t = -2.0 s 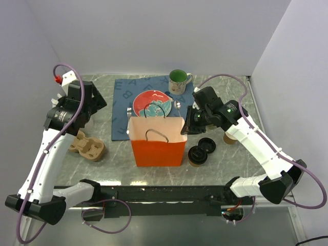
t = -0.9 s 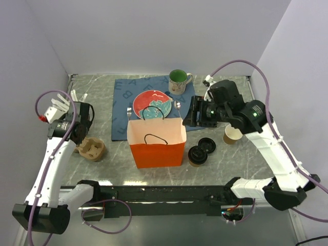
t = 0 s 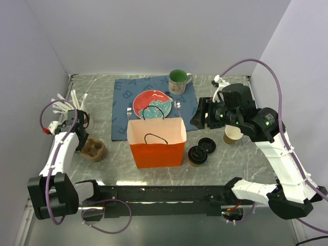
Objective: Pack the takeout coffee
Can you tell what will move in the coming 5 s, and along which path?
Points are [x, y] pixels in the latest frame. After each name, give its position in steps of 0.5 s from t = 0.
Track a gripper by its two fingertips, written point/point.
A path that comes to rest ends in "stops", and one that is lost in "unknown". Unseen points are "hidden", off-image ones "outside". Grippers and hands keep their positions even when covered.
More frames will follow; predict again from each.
brown pulp cup carrier: [87, 146] [87, 146] [87, 146] [87, 146] [86, 146] [83, 149] [85, 152] [85, 152] [85, 146] [91, 131] [98, 104]
brown pulp cup carrier: [87, 148] [87, 148] [87, 148] [87, 148] [86, 148] [83, 151] [85, 153] stops
robot's left gripper: [77, 150]/[81, 142] [77, 149]/[82, 142] [77, 142]/[81, 136] [79, 145]/[83, 138] [80, 148]/[84, 141] [76, 148]/[79, 143] [79, 154]/[82, 148] [79, 154]/[82, 149] [76, 149]/[79, 143] [87, 137]/[91, 132] [94, 104]/[100, 103]
robot's right gripper: [191, 121]/[204, 120] [191, 120]/[203, 119] [191, 120]/[204, 119] [192, 120]/[204, 119] [192, 119]/[204, 118] [192, 118]/[205, 117] [194, 119]/[206, 117] [194, 119]/[206, 117] [194, 118]/[207, 115] [195, 118]/[207, 115] [193, 112]/[207, 109]

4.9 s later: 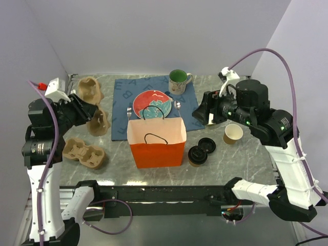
brown pulp cup carrier: [94, 106] [119, 95] [145, 109] [149, 114] [150, 118] [152, 122] [153, 126] [154, 130] [155, 135] [156, 139] [157, 145]
robot's left gripper: [91, 107]/[96, 106] [113, 94]/[117, 100] [140, 108]/[142, 115] [147, 113]/[148, 120] [147, 117]/[149, 124] [153, 122]/[154, 129] [151, 124]/[152, 130] [154, 128]/[155, 135] [155, 131]/[156, 137] [155, 133]/[157, 139] [154, 131]/[156, 143]
robot's right gripper: [193, 113]/[207, 109] [188, 114]/[201, 113] [182, 116]/[195, 116] [177, 122]/[189, 122] [179, 132]/[186, 124] [177, 134]/[185, 126] [179, 133]/[188, 125] [184, 130]/[194, 125] [187, 131]/[197, 126] stops

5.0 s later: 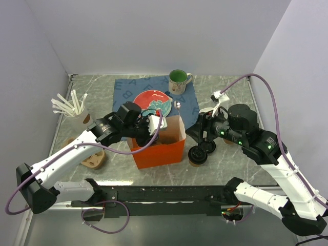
robot's left gripper: [154, 131]/[156, 143] [150, 111]/[157, 131] [123, 100]/[142, 111] [118, 120]/[133, 116] [125, 129]/[129, 127] [130, 126]/[131, 126] [126, 124]/[135, 124] [125, 125]/[133, 125] [126, 125]/[129, 125] [132, 124]/[132, 124] [133, 124]/[133, 124]
robot's right gripper: [186, 130]/[197, 126] [185, 127]/[196, 124] [182, 122]/[194, 122] [186, 123]/[199, 122] [185, 123]/[198, 121] [186, 124]/[199, 122] [186, 124]/[199, 122] [185, 124]/[197, 122] [184, 124]/[196, 122] [196, 130]/[210, 130] [194, 151]/[210, 152]

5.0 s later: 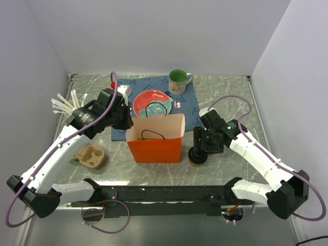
brown coffee cup with black lid: [197, 156] [197, 156] [197, 156] [199, 156] [200, 153] [202, 137] [192, 118] [179, 133] [171, 130] [174, 132] hidden
robot's left gripper: [133, 124]/[133, 124] [133, 124]/[133, 124] [133, 124]/[133, 124] [130, 124]/[135, 124] [129, 124]/[133, 124] [131, 123]/[131, 123] [136, 119]/[136, 119] [136, 128]/[136, 128] [136, 130]/[136, 130] [136, 131]/[136, 131] [138, 127]/[138, 127]
robot's right gripper: [194, 151]/[210, 152] [192, 150]/[208, 152] [191, 152]/[207, 153] [192, 153]/[206, 153] [194, 151]/[208, 151] [200, 131]/[215, 129] [193, 123]/[206, 112] [181, 144]/[189, 127] [174, 137]/[183, 120] [174, 139]/[182, 121] [173, 154]/[177, 137]

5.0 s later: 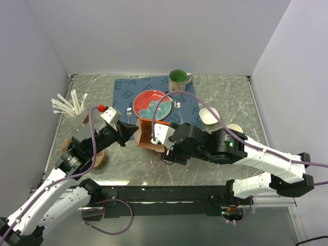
robot's left gripper: [138, 127]/[138, 127] [139, 134]/[139, 134] [140, 138]/[140, 138] [140, 139]/[140, 139] [140, 141]/[140, 141] [141, 142]/[141, 142] [139, 142]/[139, 142] [138, 141]/[138, 141] [138, 140]/[138, 140] [137, 137]/[137, 137] [137, 135]/[137, 135]
robot's right gripper: [173, 153]/[178, 136] [176, 157]/[180, 140] [175, 152]/[177, 136] [172, 151]/[173, 135] [173, 146]/[172, 131] [170, 141]/[168, 126] [169, 144]/[166, 130] [167, 139]/[164, 125] stops

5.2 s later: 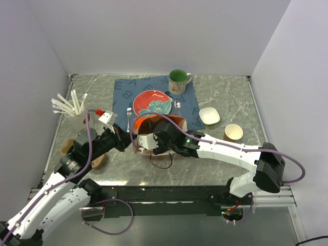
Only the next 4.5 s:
robot's left gripper: [137, 135]/[137, 135] [137, 135]/[137, 135] [137, 136]/[137, 136] [137, 136]/[137, 136] [137, 137]/[137, 137] [137, 138]/[137, 138] [137, 138]/[137, 138] [124, 137]/[131, 138] [124, 147]/[130, 146] [131, 145]/[131, 145]

